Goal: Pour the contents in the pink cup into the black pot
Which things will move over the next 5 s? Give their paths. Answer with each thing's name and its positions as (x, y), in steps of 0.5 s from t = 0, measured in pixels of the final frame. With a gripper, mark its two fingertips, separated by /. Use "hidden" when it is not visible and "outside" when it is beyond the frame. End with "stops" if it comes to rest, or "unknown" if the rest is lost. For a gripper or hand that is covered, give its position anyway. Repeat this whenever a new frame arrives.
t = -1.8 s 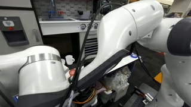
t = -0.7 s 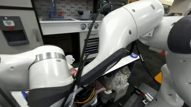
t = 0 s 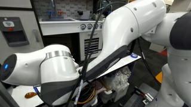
gripper: (68, 76)/(77, 83) (68, 75)/(77, 83) (70, 74)/(78, 80) (72, 72)/(81, 78) (73, 72)/(81, 78) (73, 72)/(81, 78) (71, 70)/(80, 76) (69, 70)/(77, 74) (67, 74)/(76, 76) (67, 79)/(76, 79) (67, 78)/(76, 77)

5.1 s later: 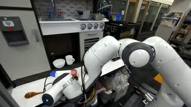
gripper: (67, 77)/(76, 77) (68, 75)/(77, 75) (69, 74)/(78, 74) (70, 74)/(78, 74) (69, 72)/(77, 73) (70, 72)/(78, 72) (71, 72)/(79, 73) (71, 71)/(79, 73) stops

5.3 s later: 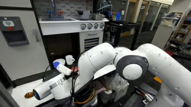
pink cup: (75, 72) (76, 68) (77, 67) (79, 66) (82, 65) (84, 65) (84, 65) (84, 65) stops
gripper: (72, 68)/(77, 71) (73, 64)/(78, 68) (78, 62)/(82, 67) (82, 60)/(85, 66) (84, 60)/(87, 65) (86, 60)/(89, 65) stops

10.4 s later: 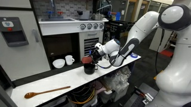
pink cup: (87, 60) (87, 60) (85, 61) (82, 62) (79, 61) (79, 60) (80, 61) hidden hidden hidden (76, 70)
gripper: (88, 57)/(89, 63) (88, 57)/(89, 63) (88, 58)/(89, 63) (83, 59)/(85, 65) (79, 56)/(82, 62) (80, 53)/(85, 59) (80, 55)/(86, 60) (78, 58)/(84, 62) (76, 62)/(81, 66) (74, 66)/(80, 69) (73, 69)/(80, 71)

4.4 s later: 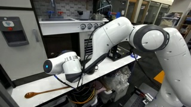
pink cup: hidden (76, 70) (76, 71) (75, 71) (74, 72) (73, 72) (73, 73) stops
gripper: (74, 65)/(80, 68) (73, 68)/(79, 70) (74, 68)/(80, 70) (72, 68)/(78, 69) (71, 69)/(78, 71) (72, 69)/(78, 71) (71, 69)/(77, 71) (69, 69)/(77, 72) (67, 68)/(75, 71) (64, 67)/(71, 73) (68, 64)/(73, 71)

